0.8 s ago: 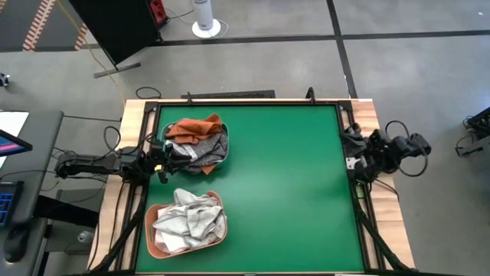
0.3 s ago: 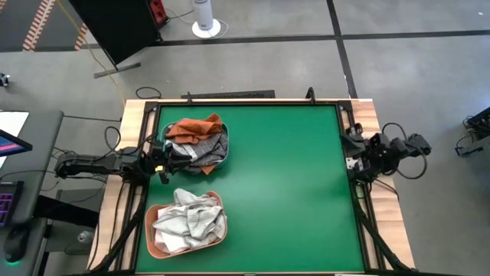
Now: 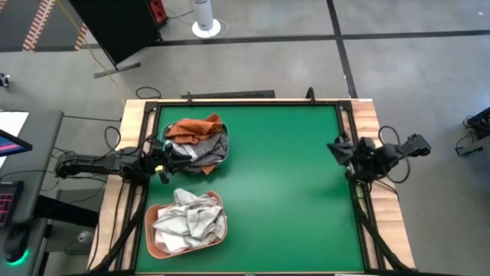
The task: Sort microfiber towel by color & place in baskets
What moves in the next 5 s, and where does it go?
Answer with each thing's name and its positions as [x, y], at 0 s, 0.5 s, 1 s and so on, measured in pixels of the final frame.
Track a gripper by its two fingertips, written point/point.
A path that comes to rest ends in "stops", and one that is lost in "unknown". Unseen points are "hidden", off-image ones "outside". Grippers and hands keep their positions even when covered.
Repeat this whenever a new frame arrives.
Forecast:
robot's right gripper: [328, 145]/[328, 144] [312, 159]/[312, 158] [309, 163]/[309, 162] stops

